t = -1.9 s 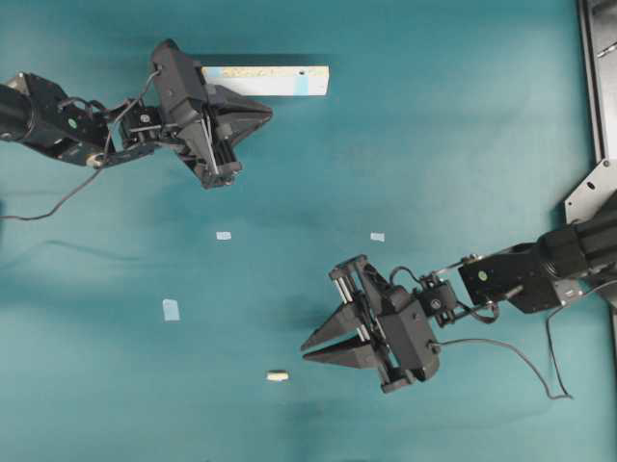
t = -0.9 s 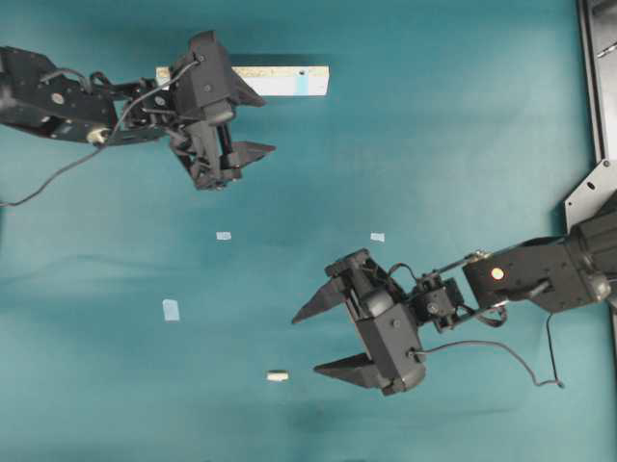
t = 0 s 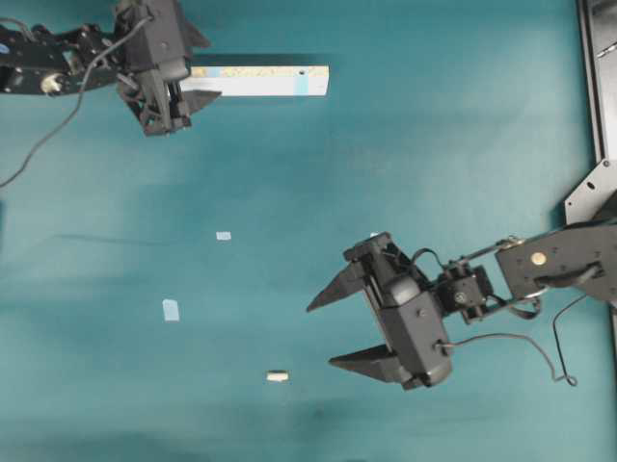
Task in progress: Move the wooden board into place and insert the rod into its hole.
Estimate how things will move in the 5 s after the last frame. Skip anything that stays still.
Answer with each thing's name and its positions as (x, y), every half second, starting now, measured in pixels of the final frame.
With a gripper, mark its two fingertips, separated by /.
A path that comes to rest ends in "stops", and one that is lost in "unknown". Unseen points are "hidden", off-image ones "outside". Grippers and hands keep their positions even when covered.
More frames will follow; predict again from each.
white wooden board with holes: (243, 81) (243, 81) (243, 81) (242, 72) (307, 126) (390, 187) (414, 212) (417, 224) (424, 231) stops
robot's left gripper: (205, 40)/(221, 100) (211, 50)/(227, 106) (218, 62)/(229, 100) (223, 68)/(228, 87) (275, 118)/(279, 136) (358, 192)/(360, 210) (388, 209)/(390, 227) (390, 220)/(392, 237) (395, 225)/(397, 242) (397, 220)/(400, 254) (358, 225)/(360, 260)
robot's right gripper: (336, 372)/(310, 306) (341, 372)/(315, 301) (341, 370)/(315, 300) (341, 370)/(315, 300) (348, 366)/(322, 292) (357, 362)/(330, 286) (360, 361)/(333, 285) stops

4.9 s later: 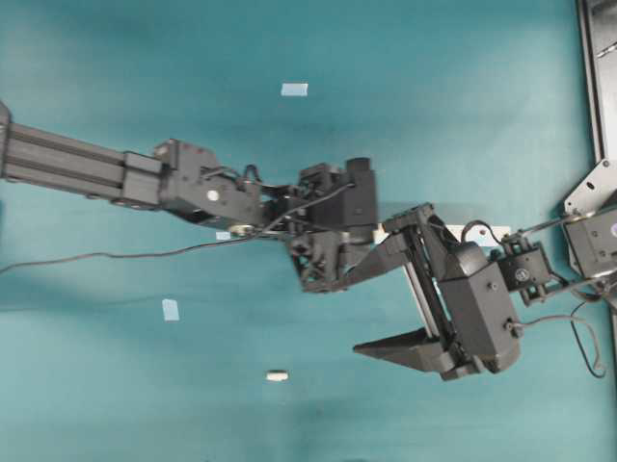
robot's left gripper: (370, 225)/(373, 259) (349, 222)/(352, 256) (356, 225)/(358, 260) (354, 225)/(355, 260) stops
robot's right gripper: (363, 360)/(336, 284) (367, 357)/(342, 282) (334, 373)/(323, 305) (282, 394)/(277, 333) (267, 401)/(267, 343) (263, 404)/(265, 360) (263, 403)/(266, 362) (264, 392)/(266, 371) (265, 385)/(265, 378) (244, 369)/(244, 361) (288, 315)/(288, 307)

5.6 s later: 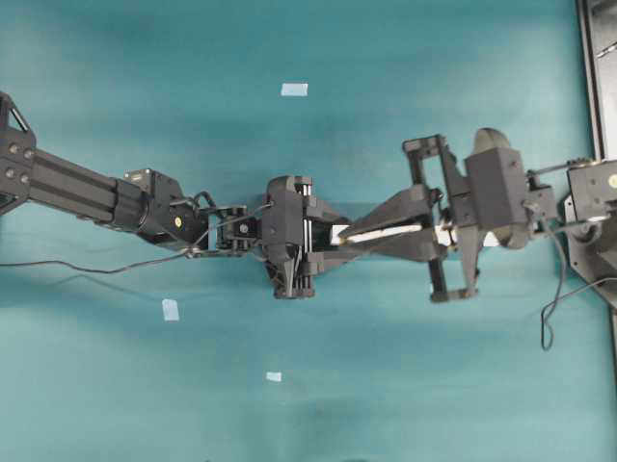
small wooden rod: (342, 240) (368, 228) (370, 223) (353, 231) (349, 237) (348, 238) (353, 237) (355, 237) (360, 237) stops
robot's right gripper: (346, 247)/(345, 239) (373, 230)/(372, 223) (374, 226)/(373, 219) (357, 233)/(357, 227) (355, 240)/(354, 233) (355, 240)/(354, 234) (365, 241)/(364, 235) (362, 242)/(361, 236) (371, 240)/(371, 234) (370, 258)/(367, 212) (367, 261)/(363, 196)

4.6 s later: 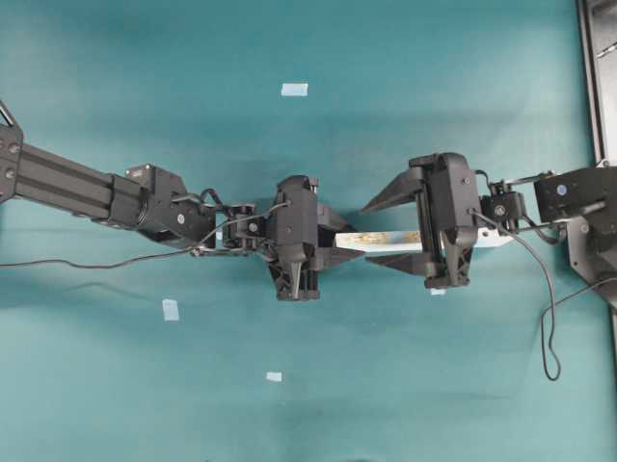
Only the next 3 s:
robot's left gripper: (358, 235)/(359, 254) (358, 235)/(359, 254) (358, 223)/(359, 271) (332, 216)/(332, 273) (316, 216)/(316, 273) (318, 210)/(318, 269) (314, 199)/(314, 260)
robot's right gripper: (370, 268)/(366, 207) (371, 259)/(367, 194) (375, 259)/(372, 195) (380, 260)/(377, 197) (403, 261)/(401, 200) (410, 255)/(407, 191) (440, 250)/(435, 182)

